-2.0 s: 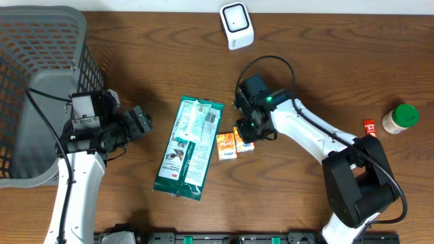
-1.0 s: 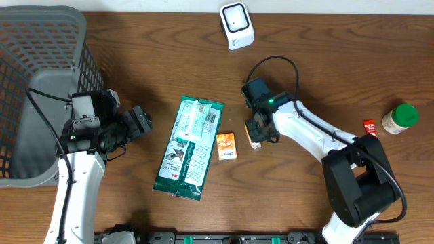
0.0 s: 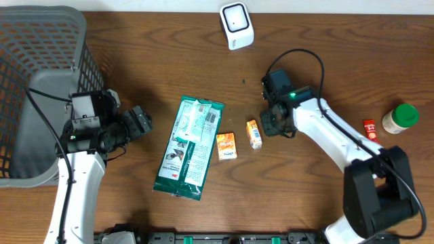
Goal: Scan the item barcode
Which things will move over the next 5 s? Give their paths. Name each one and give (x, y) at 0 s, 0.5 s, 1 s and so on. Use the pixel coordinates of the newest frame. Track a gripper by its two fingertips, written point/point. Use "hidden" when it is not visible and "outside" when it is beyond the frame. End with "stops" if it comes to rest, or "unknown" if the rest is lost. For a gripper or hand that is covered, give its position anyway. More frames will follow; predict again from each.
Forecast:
robot's right gripper: (269, 127)/(279, 126) (245, 120)/(256, 117) (210, 149)/(220, 144) (205, 148)/(215, 142) (207, 147)/(217, 142) (221, 144)/(231, 140) (220, 149)/(230, 145) (217, 150)/(228, 147) (215, 146)/(228, 143) (221, 143)/(230, 143) (228, 148)/(235, 149)

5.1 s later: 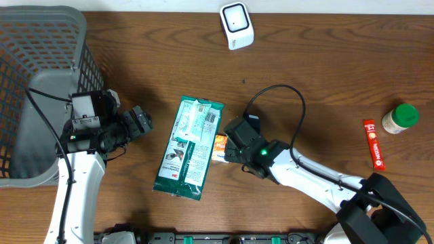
small orange tissue pack: (222, 148) (221, 149) (220, 149) hidden hidden hidden (283, 130) (283, 130) hidden (283, 130) (283, 130)
robot's right gripper: (229, 147)/(236, 148) (228, 143)/(234, 144) (226, 147)/(226, 147) (235, 144)/(235, 144) (267, 120)/(267, 120) (286, 116)/(286, 116) (283, 126)/(283, 126) (275, 131)/(284, 126) (275, 116)/(287, 111) (222, 111)/(236, 107) (195, 136)/(209, 130)

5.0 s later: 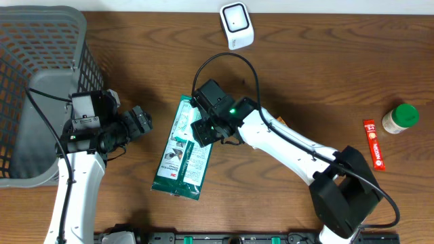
pale mint wipes packet: (192, 121) (192, 121) (192, 121) (192, 121) (191, 121) (191, 120) (193, 120) (193, 120) (196, 118) (202, 118) (202, 123)
robot's right gripper: (195, 136)/(209, 130) (224, 130)/(242, 124) (273, 125)/(273, 125) (221, 113)/(236, 110) (188, 133)/(201, 133) (196, 131)/(196, 131) (208, 122)/(208, 122) (200, 121)/(221, 117) (195, 138)/(198, 138) (218, 113)/(218, 113) (219, 129)/(219, 129)

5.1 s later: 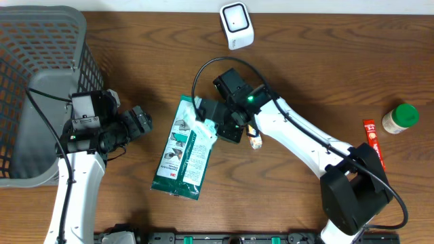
pale mint wipes packet: (202, 124) (209, 129) (209, 129) (206, 129) (204, 129) (206, 127) (210, 124) (210, 124) (211, 125) (223, 93) hidden
large green 3M package: (188, 147) (188, 147) (188, 147) (184, 147) (181, 146) stops
robot's right gripper: (217, 131)/(218, 129) (204, 135)/(218, 108) (209, 120)/(236, 110) (212, 128)/(234, 122) (212, 128)/(221, 125) (223, 116)/(223, 116) (215, 108)/(226, 100) (218, 127)/(228, 119) (220, 128)/(220, 128) (235, 98)/(235, 98) (259, 26)/(259, 26)

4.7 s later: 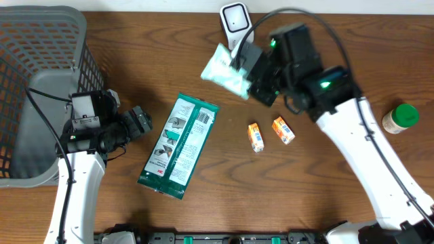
pale mint wipes packet: (229, 71) hidden hidden hidden hidden (238, 28) (241, 23) (273, 30) (335, 70) (369, 104) (376, 108)
robot's right gripper: (247, 73)/(247, 73) (260, 21)/(260, 21) (256, 3)/(256, 3) (260, 3)/(260, 3) (250, 19)/(250, 19) (245, 36)/(245, 36) (244, 21)/(244, 21) (275, 30)/(275, 30) (355, 79)/(355, 79) (358, 103)/(370, 103) (348, 103)/(382, 103)

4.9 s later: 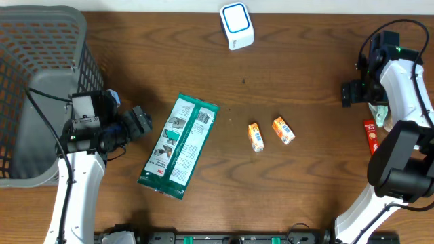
small orange tissue pack: (256, 138) (256, 138) (256, 138) (256, 138) (256, 138) (250, 141) (241, 145) (241, 146) (241, 118) (258, 94) hidden
pale mint wipes packet: (380, 108) (366, 106) (352, 104) stops
robot's right gripper: (348, 103)/(382, 103) (346, 102)/(380, 102) (317, 91)/(332, 95) (291, 104)/(300, 107) (266, 125)/(273, 124) (246, 146)/(253, 144) (243, 145)/(253, 141) (245, 146)/(248, 144) (246, 117)/(246, 117) (284, 61)/(284, 61) (276, 22)/(276, 22)

